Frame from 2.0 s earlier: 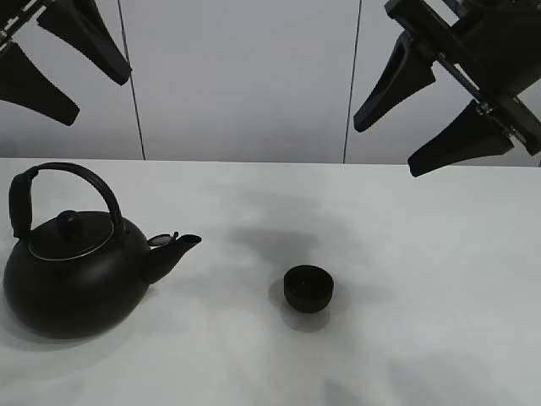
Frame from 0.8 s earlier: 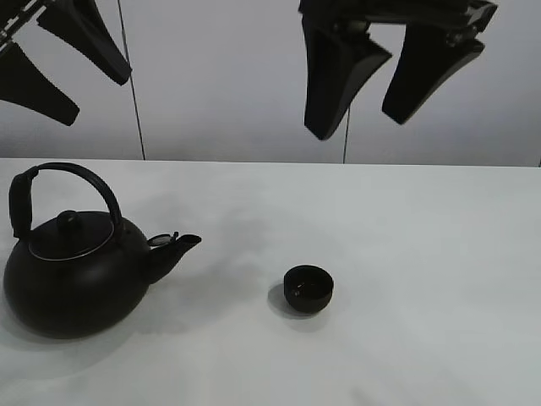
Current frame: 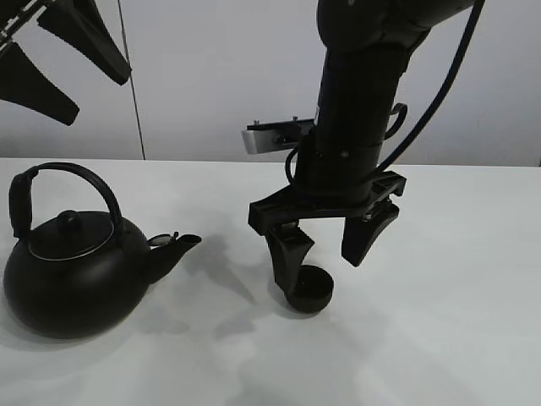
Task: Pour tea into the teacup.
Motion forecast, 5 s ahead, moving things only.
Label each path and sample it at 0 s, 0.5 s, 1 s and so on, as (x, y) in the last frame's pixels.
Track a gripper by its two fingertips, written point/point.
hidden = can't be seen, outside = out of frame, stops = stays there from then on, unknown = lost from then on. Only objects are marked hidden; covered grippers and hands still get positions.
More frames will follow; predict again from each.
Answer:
small black teacup: (309, 288) (311, 289) (313, 289) (315, 290) (286, 268) (256, 245) (242, 262) (231, 285) (227, 292) (223, 295) (223, 295)
right gripper: (284, 291)/(350, 262) (287, 298)/(346, 272) (290, 304)/(343, 283) (293, 311)/(339, 293) (262, 290)/(308, 272) (230, 267)/(274, 249) (218, 284)/(263, 265) (208, 308)/(253, 289) (202, 314)/(249, 295) (199, 312)/(250, 293) (198, 289)/(249, 270)

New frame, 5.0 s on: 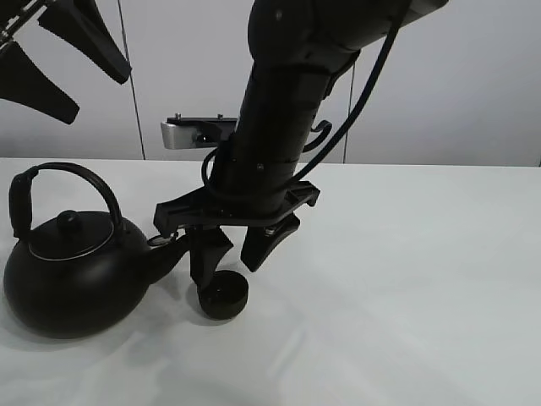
left gripper: (127, 76)/(74, 116) (127, 76)/(74, 116) (127, 76)/(74, 116) (127, 75)/(74, 115) (127, 75)/(74, 115) (127, 75)/(74, 115) (127, 75)/(74, 115) (127, 75)/(74, 115) (127, 74)/(75, 114) (127, 73)/(76, 112) (127, 57)/(77, 94)
right gripper: (198, 287)/(249, 268) (226, 227)/(276, 215) (398, 123)/(445, 114) outside outside outside outside outside outside outside outside

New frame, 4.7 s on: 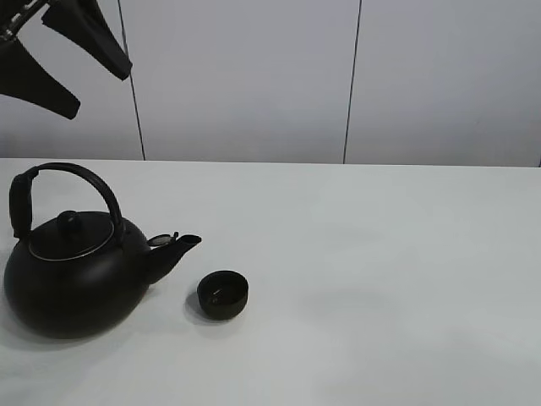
black teapot: (84, 264) (84, 264) (84, 264) (84, 264) (84, 264) (84, 264) (84, 264) (83, 264) (81, 265) (79, 265) (76, 247)
left gripper: (128, 72)/(76, 111) (126, 49)/(77, 85) outside outside (17, 42)/(0, 72) outside outside outside outside (49, 195)/(39, 227) (43, 175)/(34, 206)

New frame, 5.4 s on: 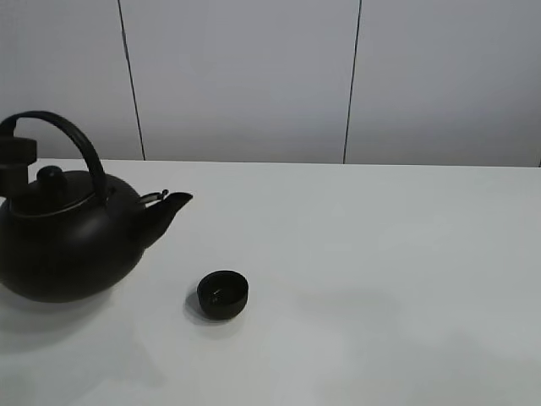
black teapot: (74, 224) (99, 234) (101, 228) (103, 230) (101, 242) (94, 240) (88, 240) (85, 243) (91, 240) (99, 237) (100, 237)
left gripper: (35, 151)/(27, 180) (61, 155)/(56, 179) (68, 149)/(72, 181) (74, 152)/(86, 191) (74, 167)/(89, 208) (69, 164)/(82, 209) (66, 164)/(77, 213) (71, 165)/(74, 225) (71, 164)/(78, 216) (71, 163)/(83, 207) (65, 163)/(79, 200)

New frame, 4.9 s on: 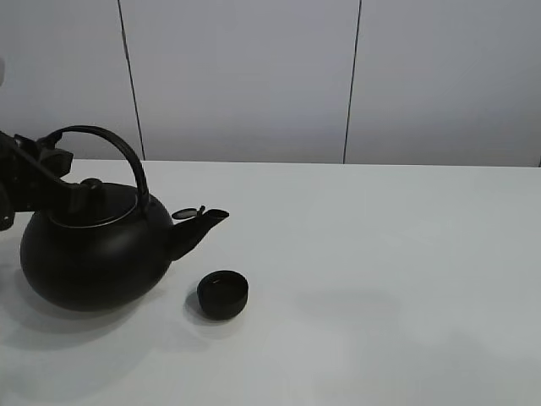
black teapot: (105, 235) (73, 246) (68, 265) (67, 273) stops
left gripper: (71, 162)/(86, 199) (32, 171)/(43, 207) (29, 193)/(41, 231) (28, 203)/(38, 239) outside outside outside outside outside outside outside

